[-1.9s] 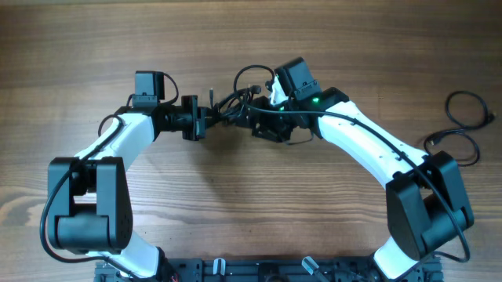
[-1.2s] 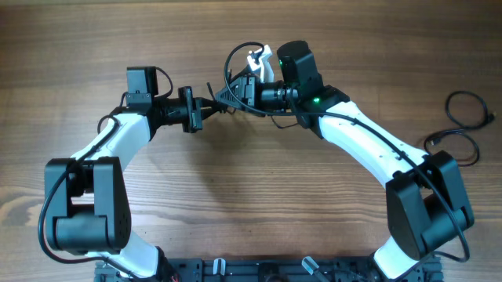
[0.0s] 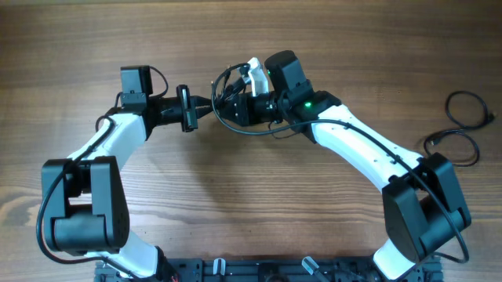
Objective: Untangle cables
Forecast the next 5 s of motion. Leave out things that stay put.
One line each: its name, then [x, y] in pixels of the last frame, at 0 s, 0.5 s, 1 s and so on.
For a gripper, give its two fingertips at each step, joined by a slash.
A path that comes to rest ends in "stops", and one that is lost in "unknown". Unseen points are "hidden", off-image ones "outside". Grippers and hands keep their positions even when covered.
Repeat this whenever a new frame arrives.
tangled black cable bundle: [229, 96] [230, 98] [231, 99] [234, 101] [231, 100] [227, 99] [224, 102] [221, 106] [230, 115] stops
robot's right gripper: [220, 112]/[226, 111] [217, 104]/[223, 103] [225, 110]/[227, 110] [238, 109]/[244, 111] [224, 110]/[230, 111] [222, 106]/[228, 107] [212, 105]/[219, 106] [212, 110]/[212, 110] [222, 133]/[223, 133] [250, 147]/[250, 147] [215, 137]/[226, 132]

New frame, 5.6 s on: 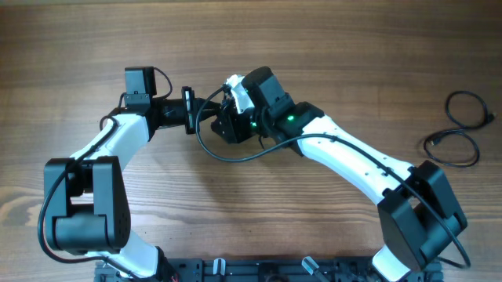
tangled black cable bundle: [226, 114] [231, 117] [237, 119] [236, 115] [226, 101] [236, 96] [242, 97] [243, 100] [241, 105] [238, 106] [235, 103]
robot's left gripper: [230, 109]/[230, 108] [232, 110]/[232, 110] [229, 107]/[229, 106] [239, 114]/[239, 114] [222, 103]/[222, 103] [231, 106]/[231, 106] [241, 110]/[241, 110] [241, 111]/[241, 111] [241, 111]/[241, 111] [228, 119]/[228, 119] [215, 125]/[215, 125]
robot's right gripper: [212, 128]/[226, 121] [215, 125]/[229, 116] [215, 116]/[217, 115] [245, 145]/[246, 144] [260, 146]/[267, 145] [259, 103]/[270, 103] [247, 107]/[258, 109] [244, 109]/[253, 112] [247, 112]/[247, 113] [258, 100]/[259, 100] [320, 90]/[320, 90]

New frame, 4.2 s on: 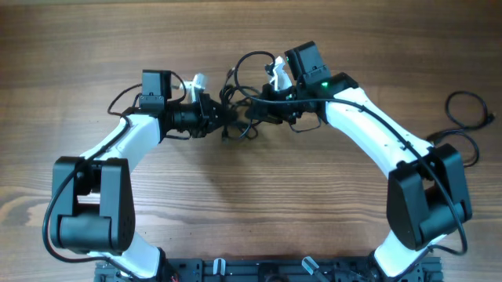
tangled black cable bundle: [239, 107] [237, 105] [234, 102] [246, 101] [261, 100] [247, 121] [226, 142] [220, 150] [222, 150] [227, 148] [240, 145]
robot's left gripper: [236, 116]/[236, 116] [220, 121]/[220, 121] [220, 117]/[220, 117] [219, 91]/[219, 91] [244, 103]/[244, 103] [249, 125]/[249, 125] [199, 132]/[199, 132] [223, 140]/[241, 141] [239, 113]/[256, 113] [249, 126]/[251, 126] [255, 99]/[256, 99]
robot's right gripper: [246, 115]/[247, 115] [281, 88]/[281, 88] [329, 101]/[330, 101] [326, 116]/[326, 116] [318, 114]/[334, 116] [303, 105]/[322, 103] [311, 100]/[332, 100] [349, 93]/[373, 100] [349, 95]/[373, 102] [349, 97]/[373, 103] [334, 94]/[357, 101]

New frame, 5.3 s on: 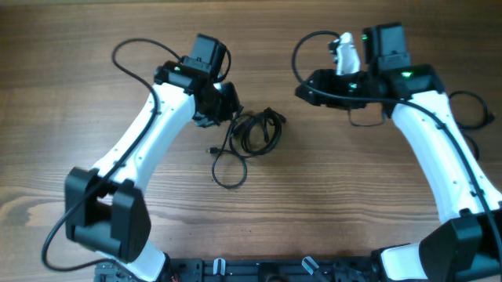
tangled black cable bundle: [248, 143] [247, 145] [245, 146] [245, 146] [245, 146] [243, 141] [242, 133] [247, 135] [249, 135] [248, 135] [232, 144]
robot's left gripper: [232, 113]/[232, 113] [238, 155]/[238, 155] [231, 151]/[231, 151] [230, 151]/[231, 151] [230, 151]/[231, 151] [229, 149]/[229, 149] [194, 118]/[217, 113] [224, 120]/[238, 114] [248, 107]/[255, 109] [263, 113]/[265, 113] [245, 129]/[246, 129]
robot's right gripper: [297, 91]/[315, 94] [269, 112]/[282, 117] [262, 113]/[268, 120] [268, 112]/[274, 118] [269, 118]/[269, 118] [268, 99]/[268, 99] [260, 107]/[261, 107] [256, 109]/[256, 109] [255, 99]/[255, 99] [256, 97]/[256, 97] [262, 99]/[264, 99]

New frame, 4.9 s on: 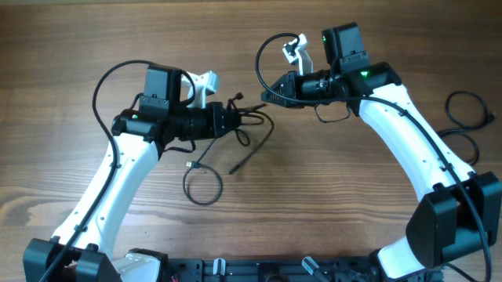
tangled black cable bundle: [231, 143] [236, 149] [242, 154] [245, 154] [247, 163] [249, 163] [254, 174] stops
robot's left gripper: [239, 122]/[240, 122] [244, 133]/[261, 149] [221, 114]/[229, 112] [205, 125]/[215, 120] stops
robot's right gripper: [262, 97]/[262, 97] [263, 104]/[269, 105] [252, 124]/[261, 124] [256, 137]/[262, 135] [264, 154]/[274, 152] [249, 161]/[259, 160] [252, 178]/[260, 176] [244, 157]/[255, 162] [246, 157]/[254, 162] [245, 163]/[250, 166] [247, 164]/[251, 167]

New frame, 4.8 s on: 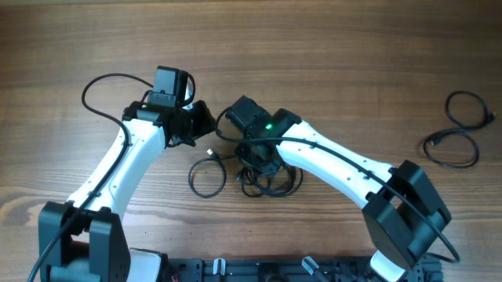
tangled black cable bundle: [254, 174] [253, 170] [252, 167] [251, 163] [236, 152] [236, 150] [234, 150] [238, 150] [239, 152] [243, 154] [248, 155]
robot's left gripper: [204, 128]/[215, 122] [204, 128]/[215, 123] [204, 128]/[215, 123] [219, 129]/[230, 122] [228, 124]/[233, 117] [240, 126]/[243, 123] [228, 126]/[235, 121] [198, 128]/[207, 121] [197, 131]/[206, 124] stops
robot's right gripper: [247, 164]/[252, 168] [248, 162]/[252, 165] [248, 164]/[251, 166] [247, 142]/[248, 142] [236, 116]/[237, 116] [240, 113]/[240, 113] [240, 119]/[241, 119] [244, 130]/[244, 130] [258, 149]/[258, 149] [265, 161]/[265, 161] [243, 144]/[248, 144]

